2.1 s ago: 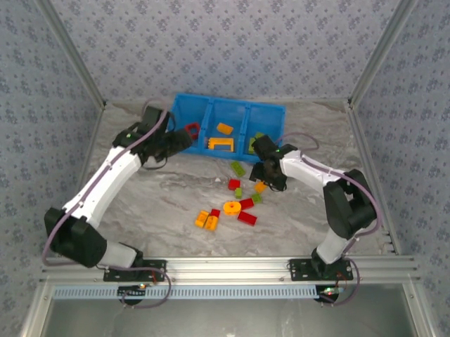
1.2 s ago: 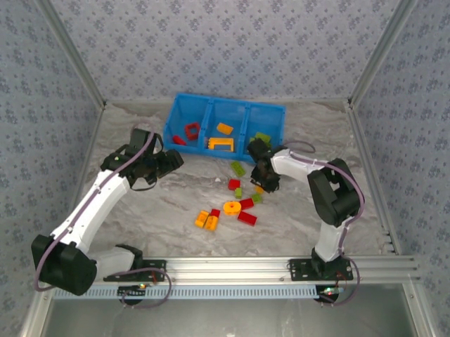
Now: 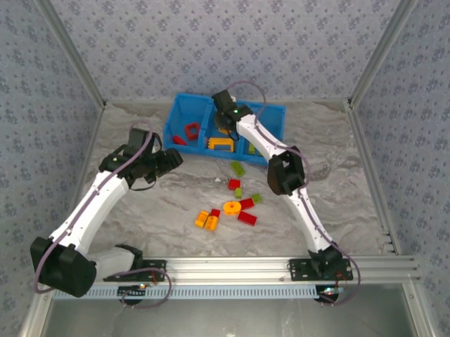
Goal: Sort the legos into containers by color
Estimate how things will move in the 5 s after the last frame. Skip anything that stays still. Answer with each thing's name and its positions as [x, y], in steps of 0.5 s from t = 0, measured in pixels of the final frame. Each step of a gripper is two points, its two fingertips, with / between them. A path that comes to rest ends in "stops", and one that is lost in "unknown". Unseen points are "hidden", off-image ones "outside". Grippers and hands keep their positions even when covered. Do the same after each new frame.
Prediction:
orange rounded brick: [202, 218] [202, 218] [202, 218] [202, 218] [202, 218] [202, 218] [202, 218] [198, 218] [193, 216] [208, 175] [224, 134]
robot's left gripper: [161, 172]/[177, 161] [159, 172]/[176, 161] [160, 173]/[176, 163] [172, 176]/[189, 169] [191, 197]/[207, 194] [187, 220]/[202, 221] [190, 220]/[205, 223] [190, 221]/[201, 223] [188, 220]/[197, 221] [201, 175]/[209, 175] [221, 125]/[227, 124]
robot's right gripper: [220, 122]/[227, 122] [215, 130]/[226, 130] [214, 111]/[228, 111] [249, 163]/[267, 161] [264, 189]/[282, 188] [267, 189]/[285, 188] [268, 188]/[286, 188] [268, 188]/[286, 188] [258, 195]/[274, 195] [260, 176]/[276, 177] [263, 152]/[279, 156]

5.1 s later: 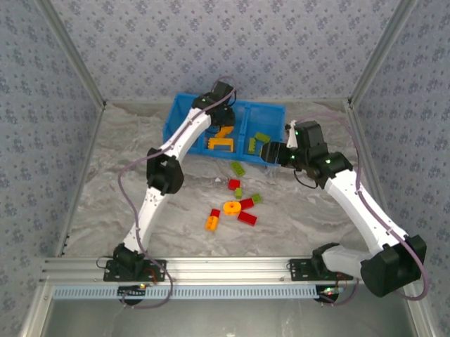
orange rounded brick: [227, 126] [236, 134] stops
long green brick: [238, 168] [238, 168] [238, 168] hidden hidden hidden hidden hidden hidden [255, 130] [255, 129]
robot's left gripper: [223, 123]/[229, 122] [224, 132]/[234, 130] [209, 134]/[225, 131] [172, 170]/[189, 163] [164, 176]/[181, 168] [166, 177]/[183, 169] [174, 178]/[190, 169] [180, 169]/[195, 160] [181, 168]/[196, 159] [183, 170]/[198, 161] [213, 183]/[232, 180]
robot's right gripper: [264, 152]/[280, 155] [260, 181]/[277, 182] [243, 181]/[260, 182] [229, 165]/[246, 165] [230, 167]/[243, 166] [234, 173]/[243, 171] [247, 167]/[255, 166] [260, 138]/[267, 139] [254, 131]/[261, 132] [251, 127]/[263, 131] [251, 127]/[268, 130]

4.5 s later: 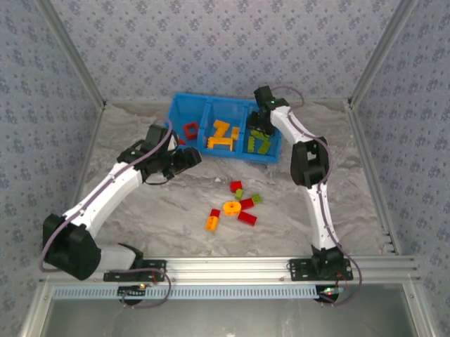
red square brick: [236, 186] [236, 186] [236, 186] [236, 186] [220, 167] [188, 142] [186, 140] [192, 144] [193, 145] stops
robot's left gripper: [183, 170]/[198, 161] [213, 183]/[232, 180] [225, 192]/[245, 192] [229, 189]/[241, 188] [223, 178]/[231, 177] [173, 142]/[181, 139] [184, 134]/[191, 130] [182, 146]/[195, 139] [174, 125]/[190, 116] [172, 180]/[189, 172] [174, 186]/[190, 178]
robot's right gripper: [251, 127]/[263, 131] [251, 126]/[268, 129] [270, 185]/[289, 186] [271, 186]/[289, 188] [270, 185]/[287, 186] [245, 166]/[262, 164] [244, 164]/[262, 162] [255, 187]/[273, 184] [235, 188]/[250, 187] [233, 193]/[246, 194] [237, 192]/[242, 193]

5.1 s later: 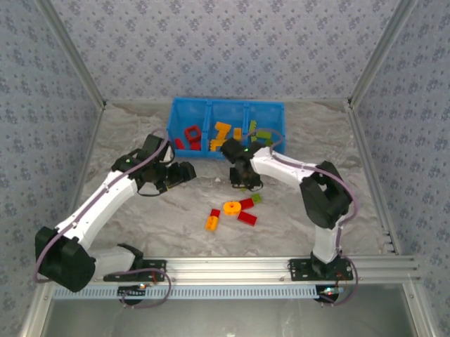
small green brick: [243, 187] hidden [261, 143] stops
orange rounded brick: [212, 223] [212, 223] [212, 223] [212, 223] [211, 220] [214, 199] [222, 161] [229, 132] stops
robot's left gripper: [176, 185]/[192, 177] [181, 183]/[197, 176] [192, 198]/[209, 196] [198, 225]/[217, 229] [206, 225]/[216, 227] [206, 191]/[215, 191] [221, 129]/[229, 128] [225, 134]/[233, 132] [220, 138]/[234, 136] [204, 146]/[221, 143] [177, 191]/[194, 187]
robot's right gripper: [240, 186]/[245, 186] [262, 134]/[266, 135] [257, 139]/[266, 141] [257, 135]/[272, 138] [264, 174]/[280, 176] [265, 182]/[280, 183] [263, 178]/[278, 180] [269, 176]/[283, 179] [265, 187]/[283, 196] [259, 190]/[269, 206] [254, 194]/[260, 206]

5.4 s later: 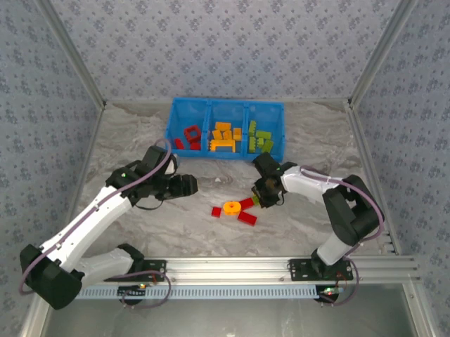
green square brick: [257, 199] hidden [259, 131] stops
small red brick: [216, 212] [216, 212] [216, 212] [216, 212] hidden hidden hidden hidden hidden hidden [187, 143]
robot's left gripper: [177, 193]/[194, 189] [180, 191]/[196, 185] [178, 191]/[195, 185] [184, 204]/[201, 200] [198, 216]/[216, 221] [212, 212]/[221, 216] [208, 209]/[214, 211] [183, 143]/[190, 142] [182, 136]/[189, 135] [179, 142]/[191, 140] [170, 148]/[186, 141]
robot's right gripper: [256, 197]/[260, 203] [262, 133]/[267, 137] [260, 125]/[266, 127] [255, 125]/[268, 127] [264, 113]/[282, 119] [272, 153]/[290, 159] [271, 152]/[288, 158] [260, 171]/[277, 171] [262, 170]/[280, 170] [250, 191]/[268, 184] [226, 211]/[238, 193]

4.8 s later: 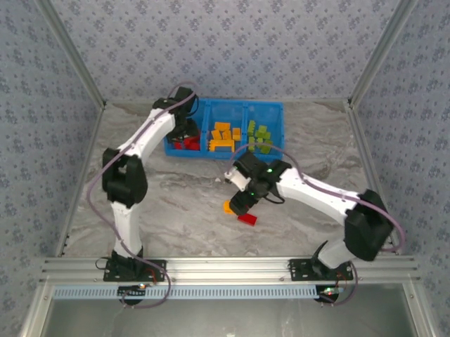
orange disc piece: [232, 206] [229, 201] [226, 196] [223, 191] [223, 134] [220, 130] [220, 127] stops
robot's left gripper: [175, 140]/[191, 135] [153, 178]/[169, 169] [147, 187]/[163, 177] [151, 190]/[166, 180] [157, 183]/[172, 173] [157, 184]/[172, 174] [165, 185]/[181, 176] [200, 188]/[218, 187] [232, 198]/[247, 208] [241, 200]/[253, 209] [240, 203]/[249, 210]
robot's right gripper: [236, 208]/[249, 194] [222, 216]/[232, 198] [227, 215]/[235, 200] [218, 193]/[224, 185] [218, 128]/[227, 125] [215, 126]/[226, 124] [215, 126]/[230, 123] [248, 101]/[269, 100] [273, 186]/[293, 186] [274, 191]/[294, 193] [273, 190]/[293, 193]

